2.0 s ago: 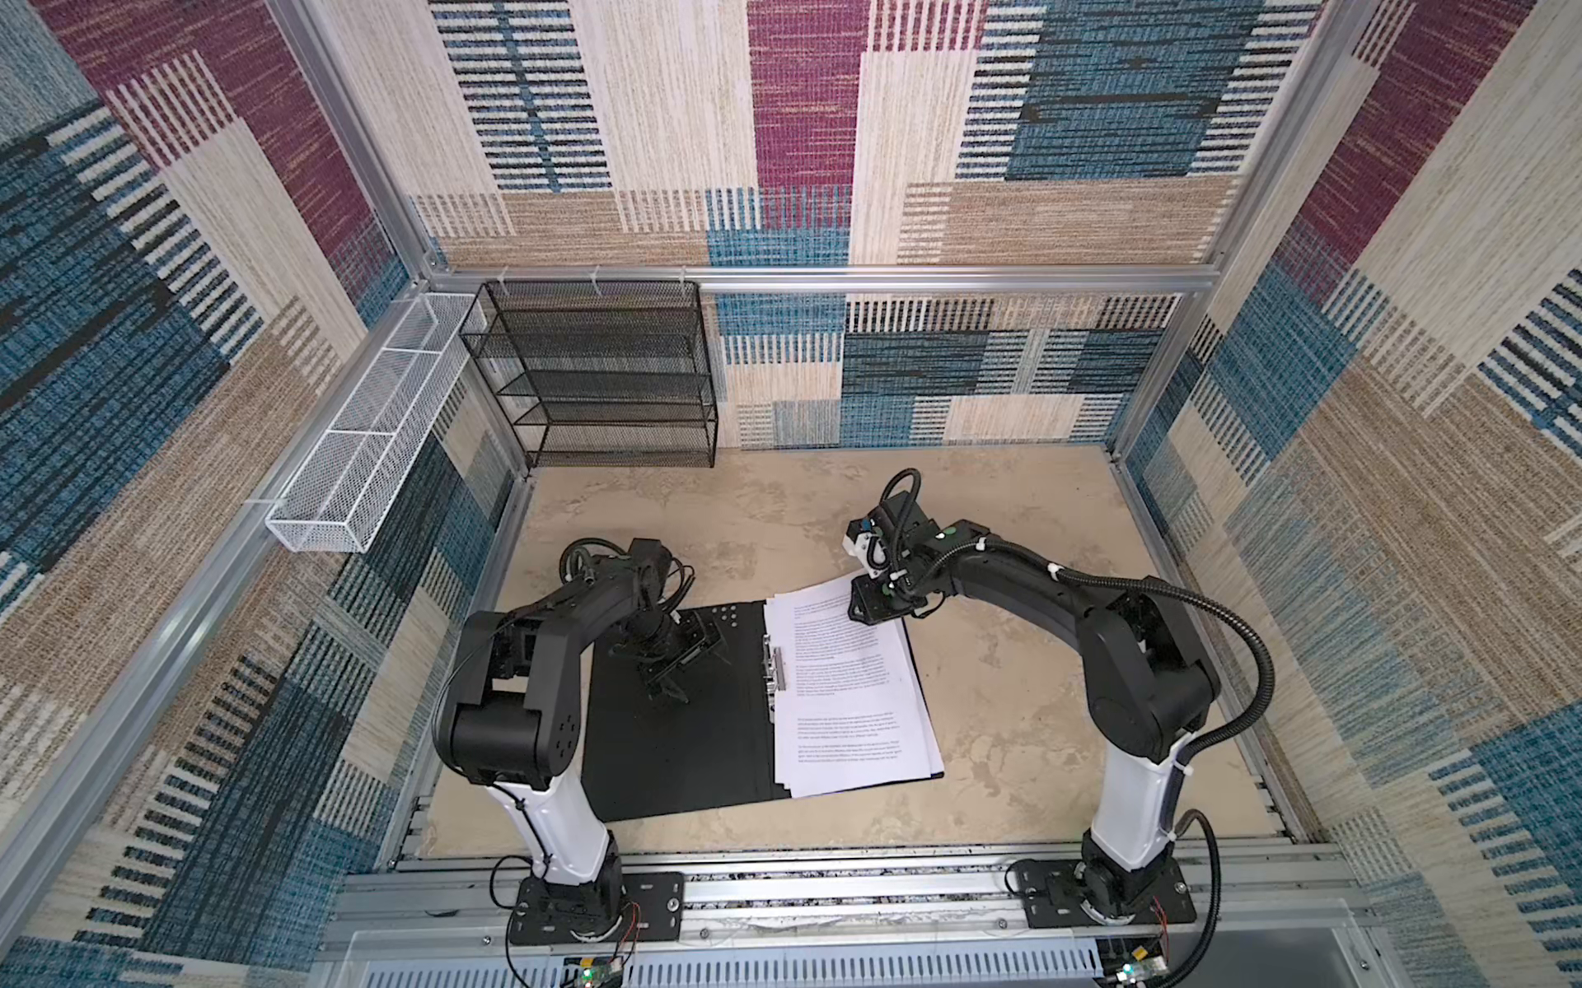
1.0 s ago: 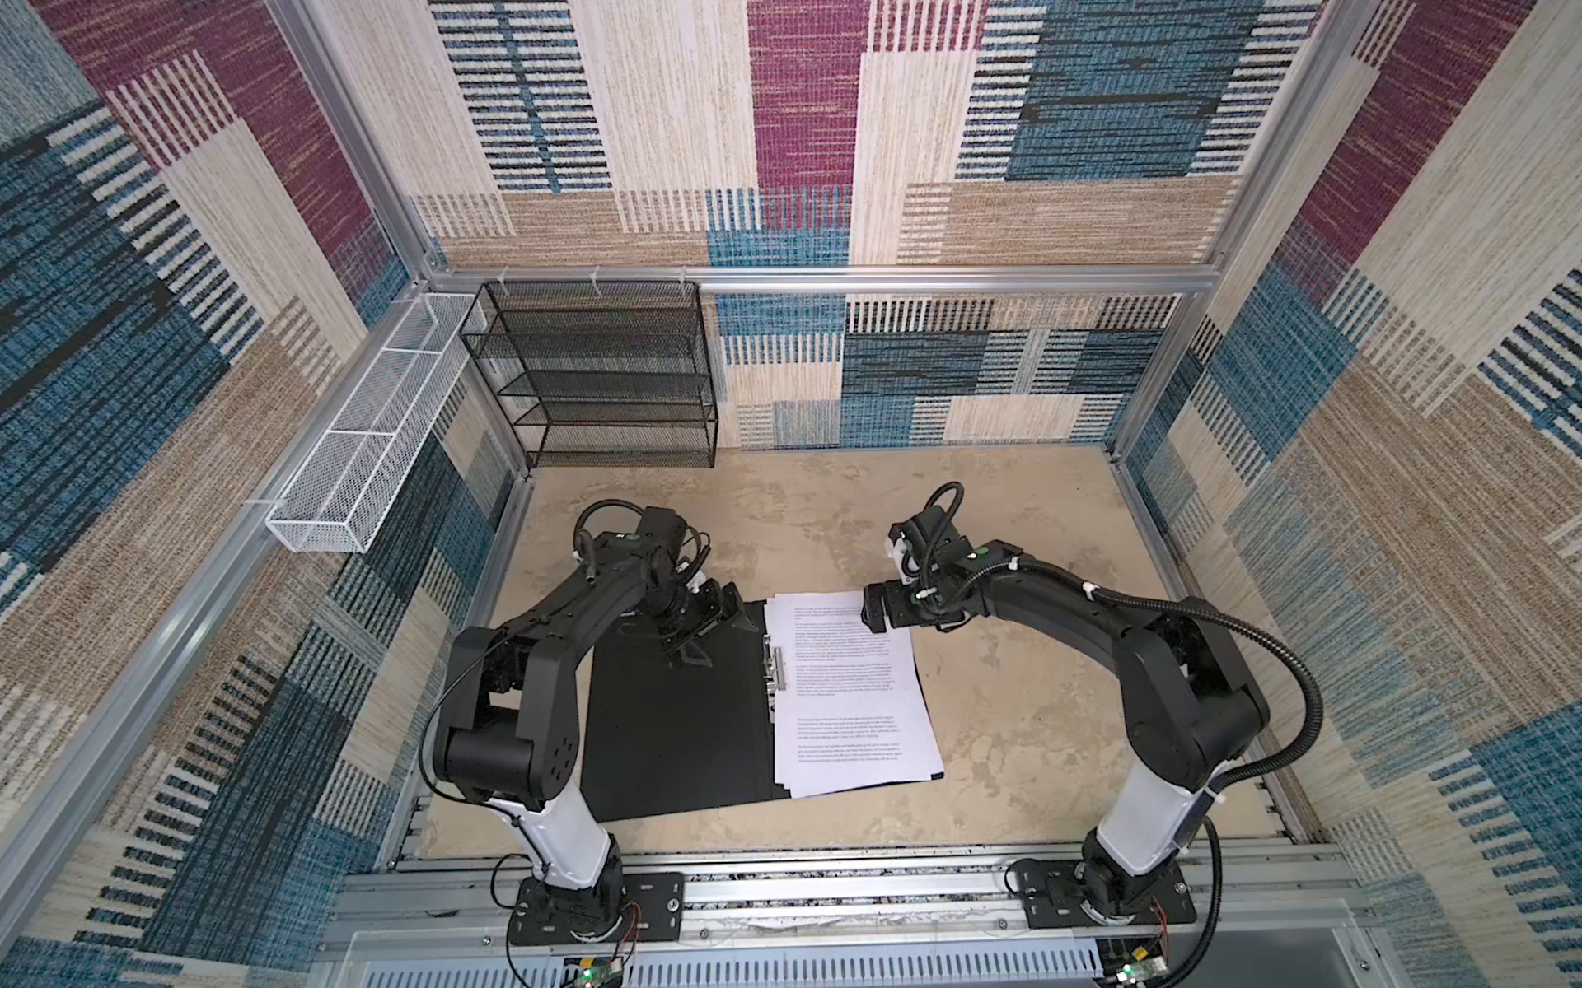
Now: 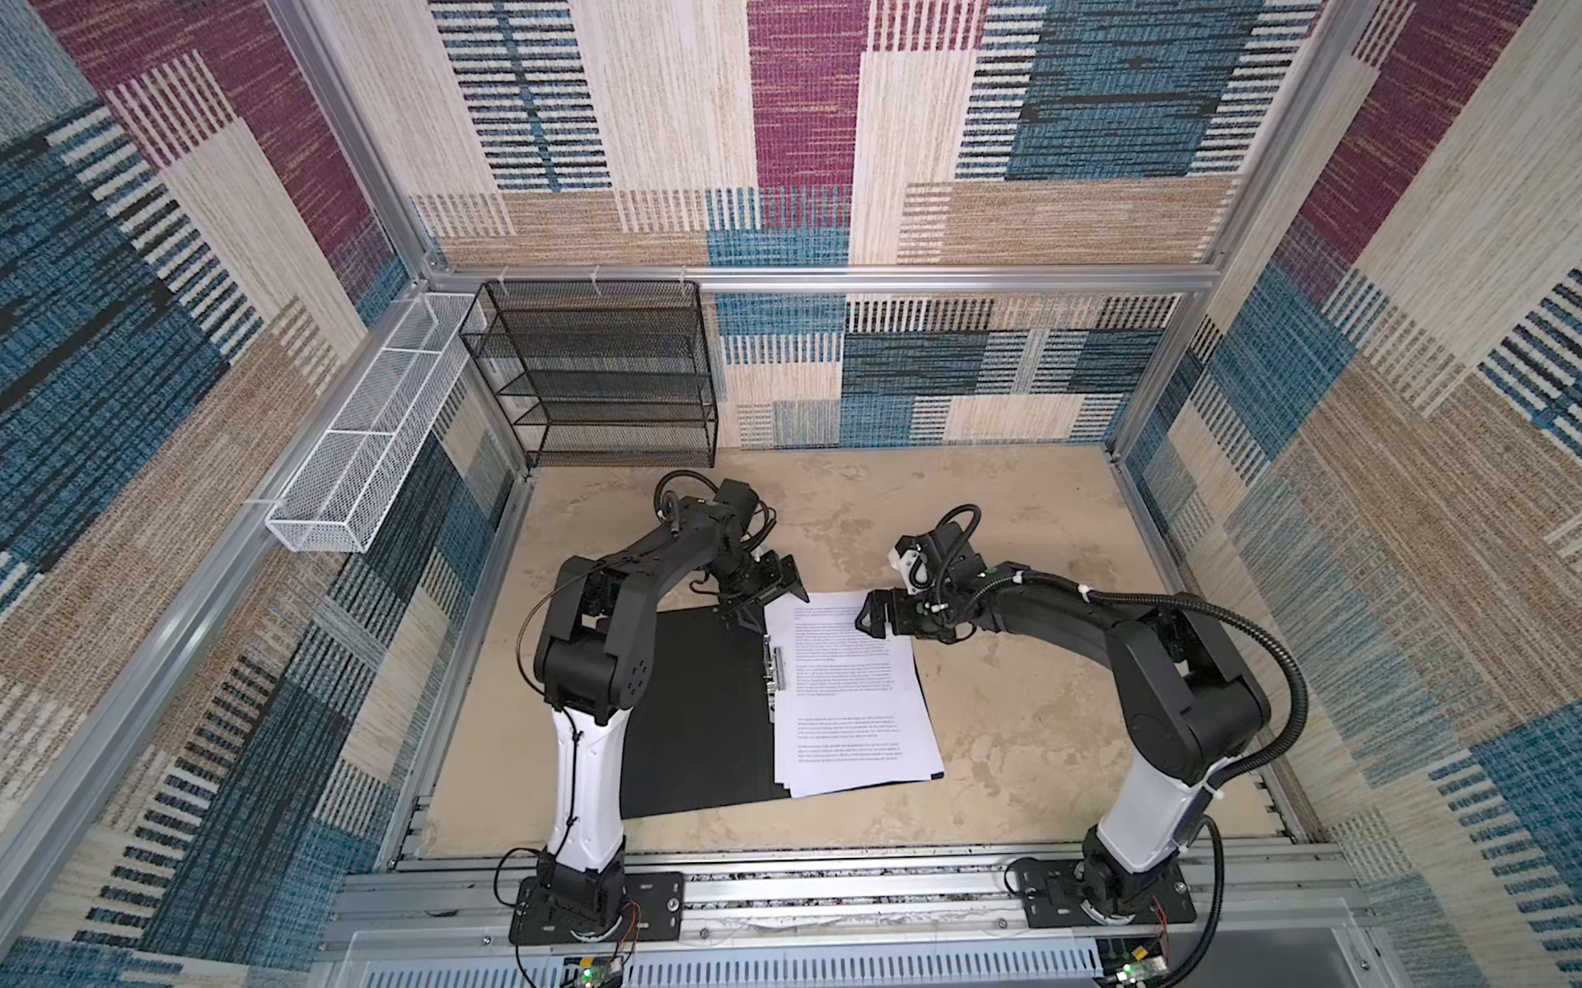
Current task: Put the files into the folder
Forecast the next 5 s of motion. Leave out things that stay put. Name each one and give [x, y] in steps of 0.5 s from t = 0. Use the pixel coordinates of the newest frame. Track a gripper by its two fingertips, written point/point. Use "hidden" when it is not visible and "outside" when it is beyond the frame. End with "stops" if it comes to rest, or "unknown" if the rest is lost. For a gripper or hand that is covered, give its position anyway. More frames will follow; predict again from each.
robot's left gripper: [763, 625]/[806, 597] [777, 622]/[820, 593] [782, 594]/[823, 564] [728, 687]/[776, 659] [753, 741]/[811, 724] [777, 754]/[836, 738] [793, 753]/[851, 738] [761, 721]/[823, 708] [729, 676]/[782, 645] [737, 676]/[787, 643] [743, 685]/[791, 649]
robot's right gripper: [857, 624]/[906, 626] [845, 625]/[891, 627] [849, 598]/[895, 598] [893, 671]/[943, 677] [893, 722]/[944, 729] [882, 719]/[931, 726] [880, 722]/[929, 729] [889, 708]/[944, 714] [883, 655]/[937, 663] [859, 646]/[909, 653] [834, 644]/[887, 648]

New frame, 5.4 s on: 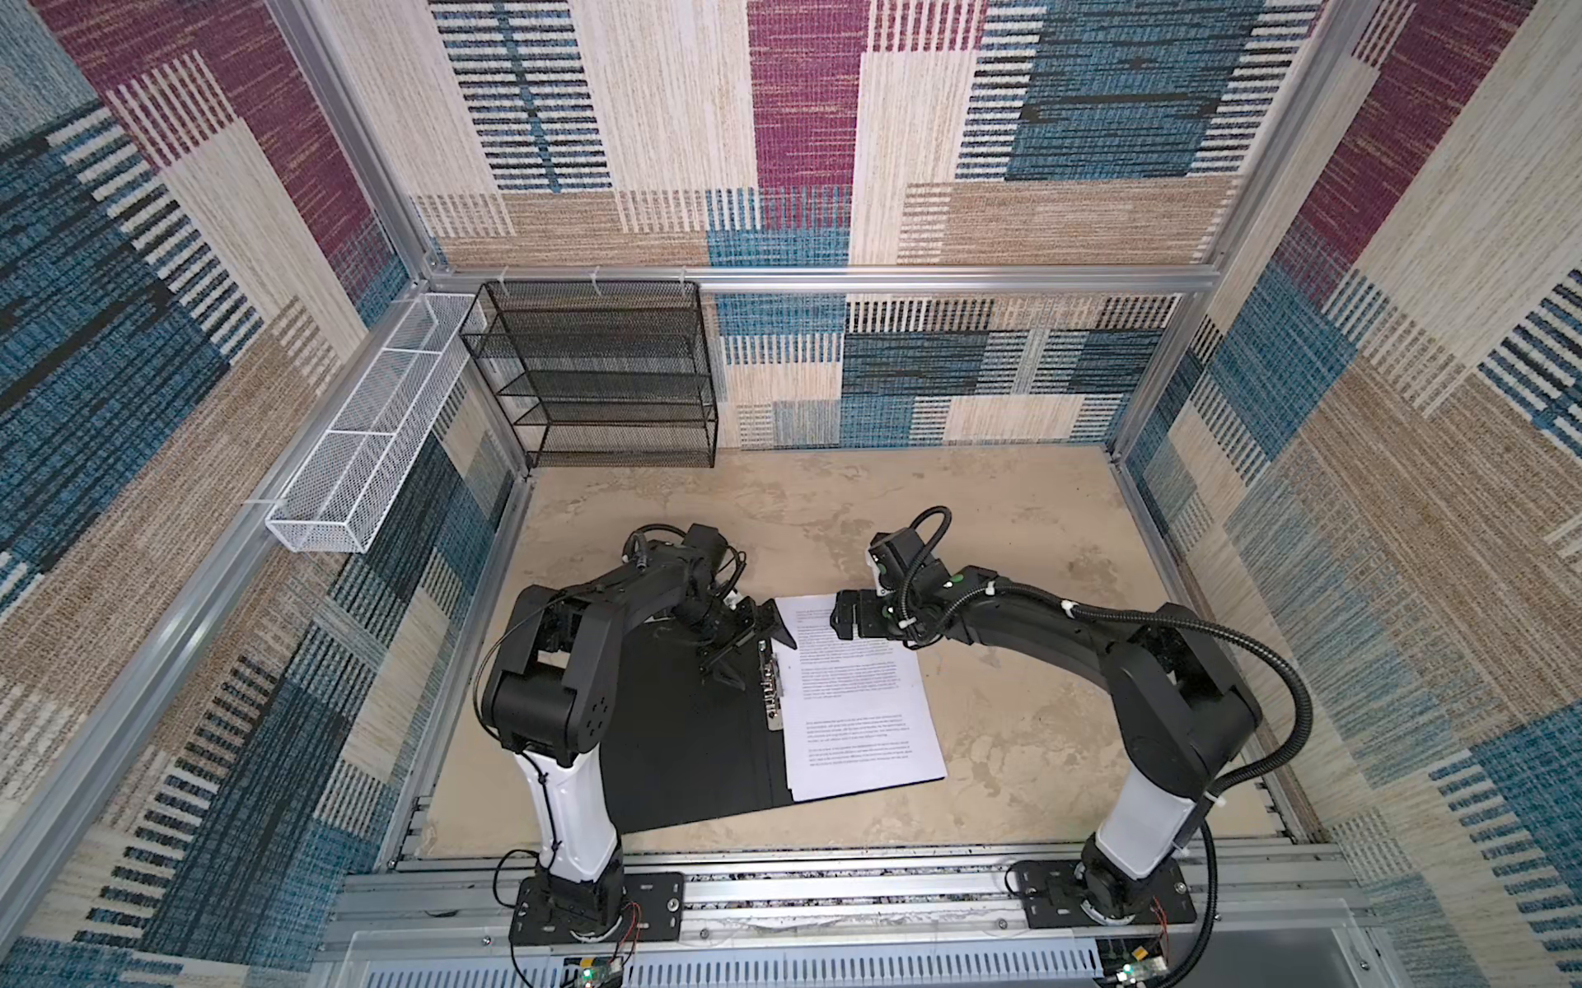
black folder: [754, 706] [756, 708] [756, 709] [756, 709] [756, 709] [758, 710] [759, 713] [759, 715] [759, 716] [774, 714] [801, 669]
white printed paper sheets: [855, 694] [854, 696] [853, 697] [853, 697] [853, 695] [854, 696] [856, 699] [857, 703] [858, 704] [875, 704] [897, 672]
robot's left gripper: [746, 681]/[794, 645] [749, 683]/[795, 645] [751, 683]/[797, 644] [751, 683]/[797, 643] [751, 683]/[796, 644] [750, 687]/[795, 646] [752, 688]/[795, 644] [753, 690]/[795, 646] [754, 689]/[795, 644] [772, 684]/[811, 637] [803, 640]/[837, 594]
robot's right gripper: [833, 620]/[888, 621] [811, 631]/[864, 631] [796, 613]/[847, 615] [858, 616]/[912, 623] [851, 624]/[904, 631] [851, 619]/[905, 627] [888, 681]/[946, 692] [881, 714]/[937, 727] [879, 717]/[937, 733] [896, 667]/[951, 686] [908, 611]/[960, 629]

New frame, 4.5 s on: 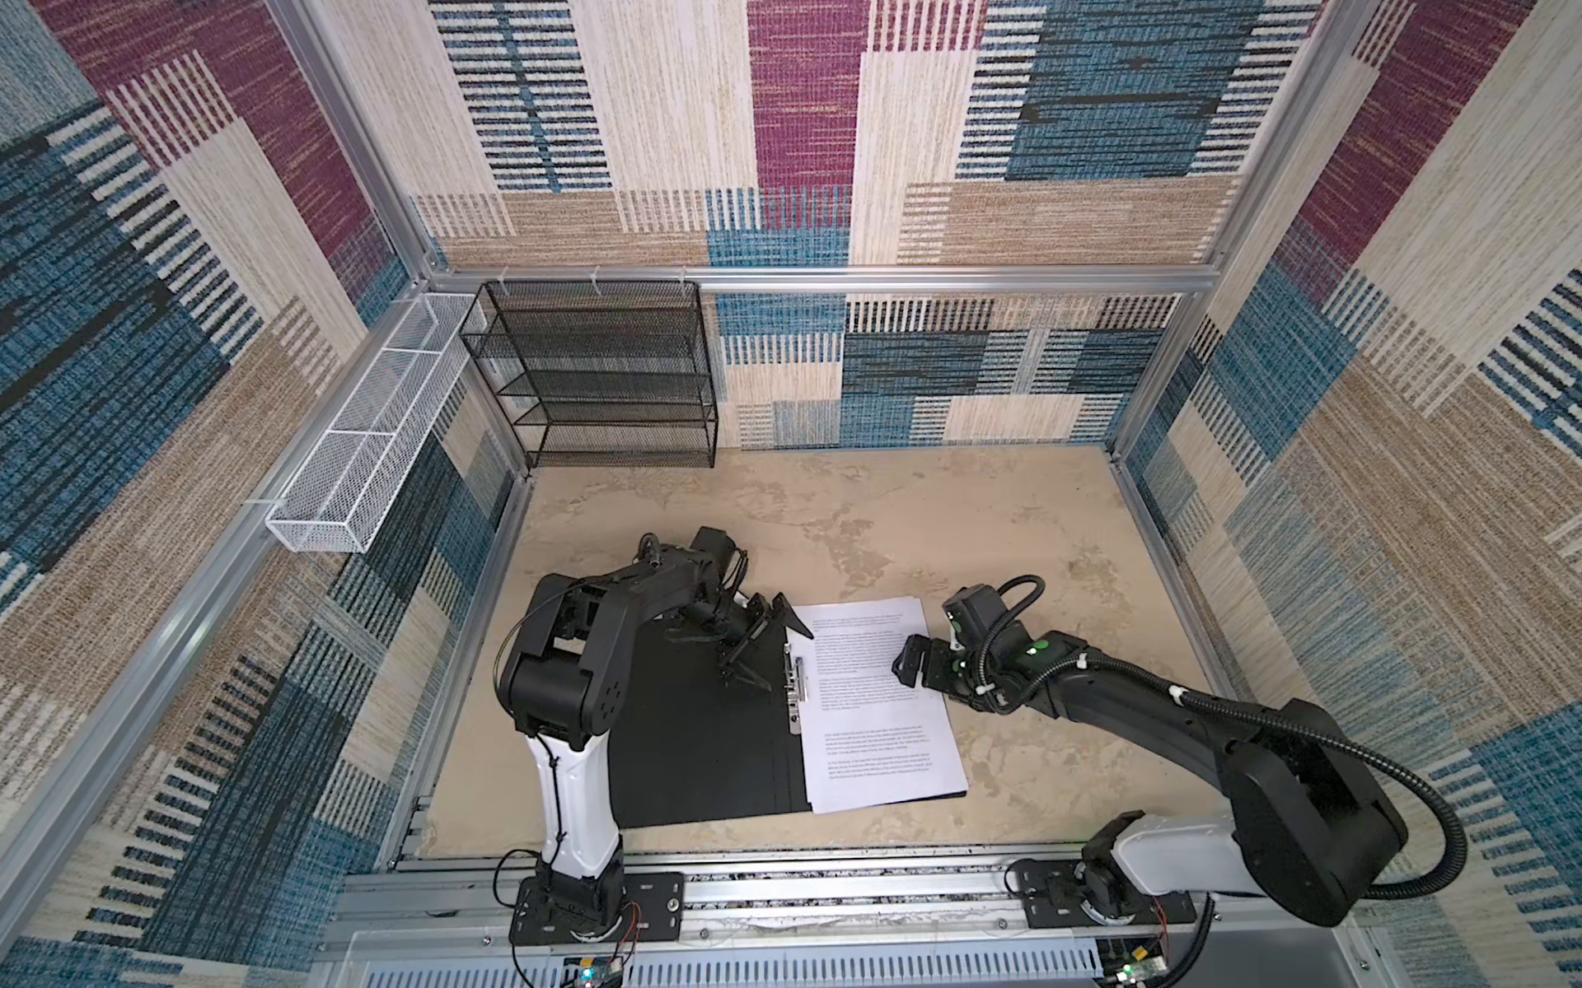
black folder: [774, 714] [801, 669] [796, 657] [796, 657] [798, 659] [806, 664] stops
white printed paper sheets: [875, 704] [897, 672] stops
robot's left gripper: [772, 684]/[811, 637] [803, 640]/[837, 594] [780, 634]/[822, 593] [768, 679]/[812, 640] [787, 697]/[831, 658] [801, 700]/[844, 660] [767, 649]/[802, 603] [758, 659]/[790, 611] [759, 669]/[787, 619] stops
robot's right gripper: [896, 667]/[951, 686] [908, 611]/[960, 629] [902, 601]/[955, 616] [874, 651]/[926, 663] [852, 645]/[903, 654] [855, 620]/[907, 629] [821, 597]/[870, 601] [785, 594]/[830, 596] [778, 603]/[821, 605] [770, 605]/[809, 608] [770, 622]/[801, 622]

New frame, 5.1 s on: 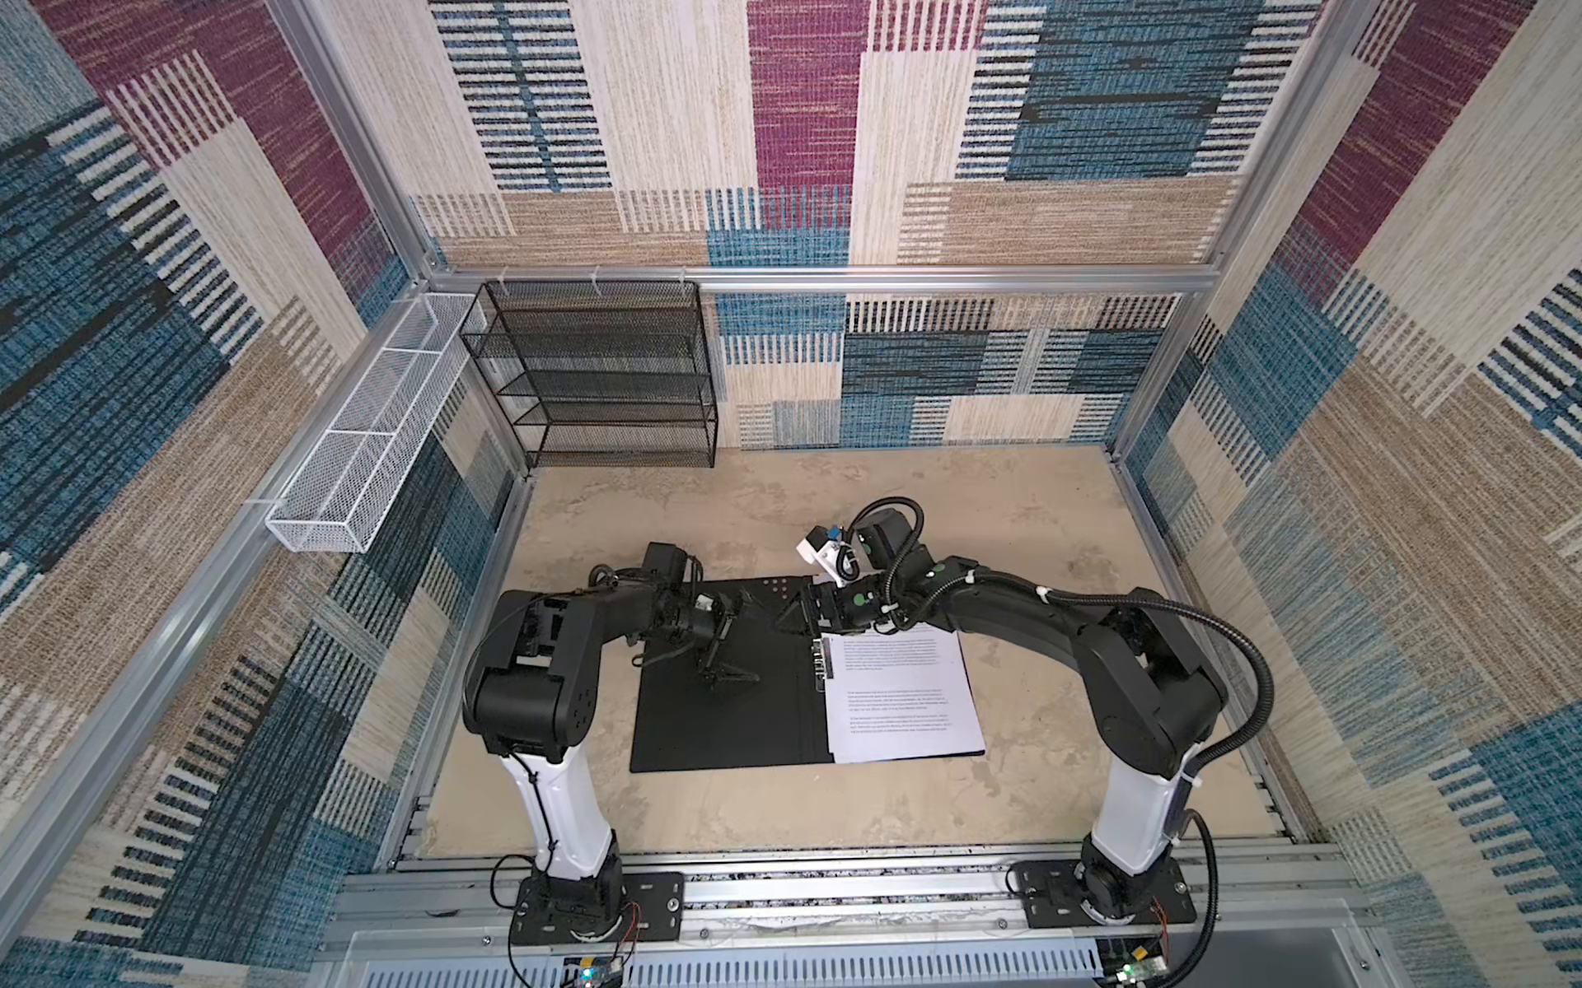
robot's left gripper: [756, 674]/[780, 620] [758, 615]/[780, 597] [788, 618]/[811, 613] [804, 632]/[823, 629] [809, 638]/[816, 637] stops
robot's right gripper: [772, 625]/[804, 624] [817, 620]/[848, 619] [828, 636]/[847, 643] [821, 641]/[837, 649] [818, 641]/[834, 649] [818, 649]/[831, 656] [807, 660]/[819, 669] [810, 662]/[821, 672] [809, 659]/[818, 670] stops

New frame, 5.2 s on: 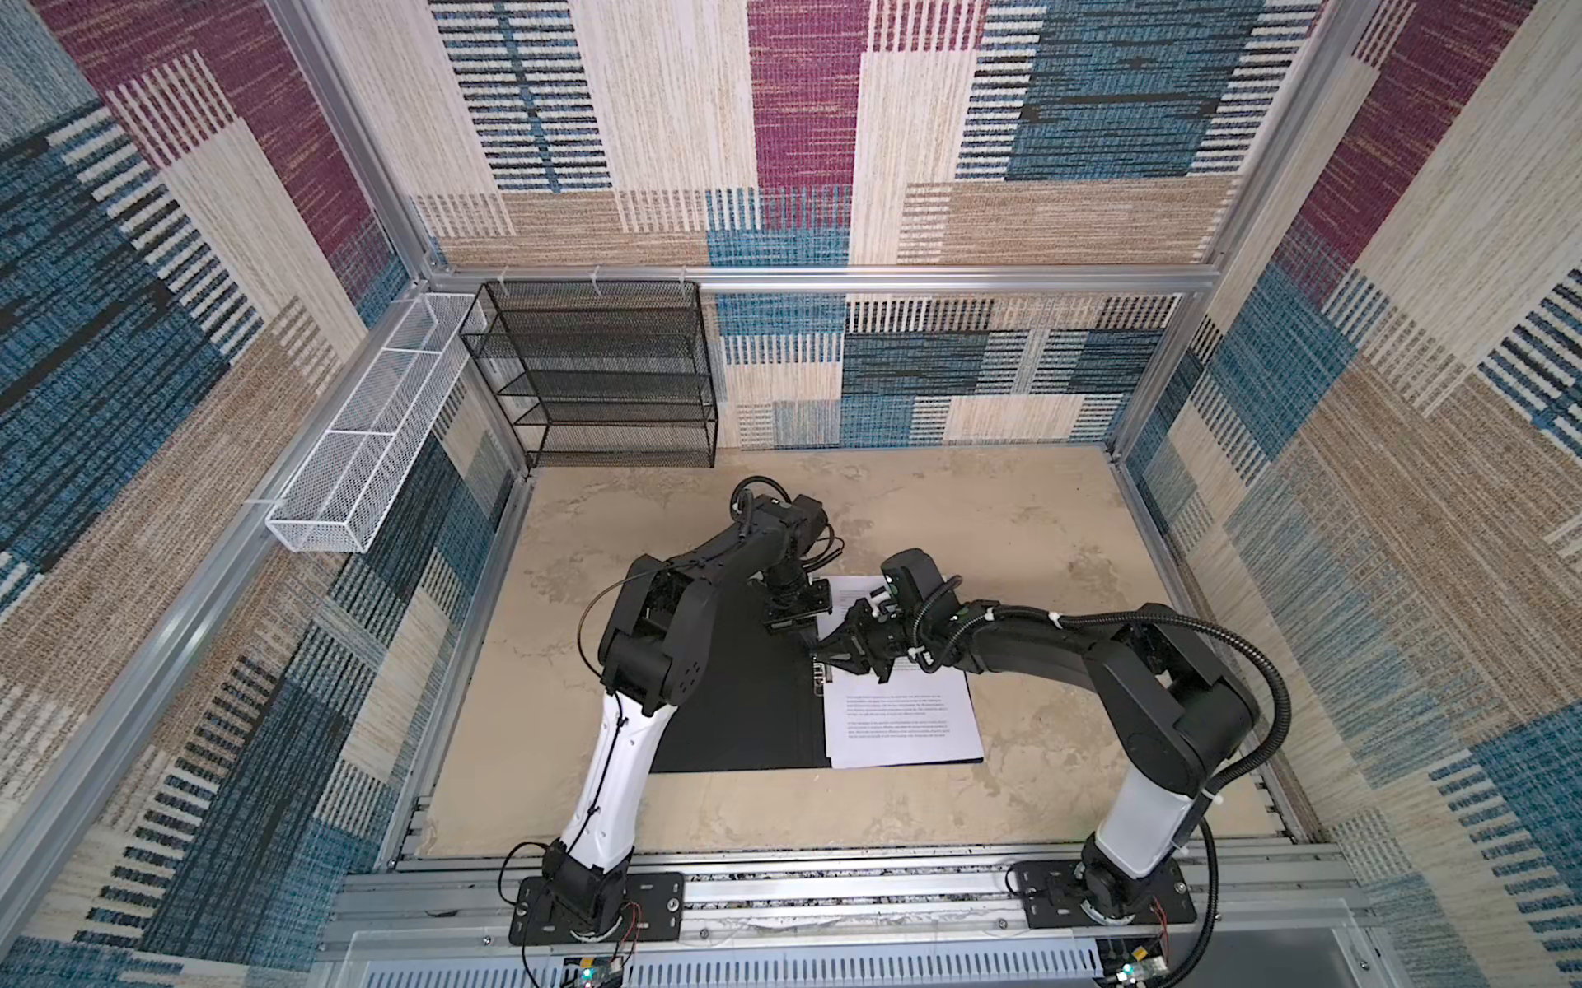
robot's right gripper: [812, 649]/[817, 657] [813, 651]/[817, 658] [811, 652]/[817, 661] [809, 652]/[812, 658] [813, 662]/[814, 664] [804, 651]/[811, 663] [807, 659]/[813, 668] [812, 667]/[814, 671] [819, 680]/[820, 682] stops

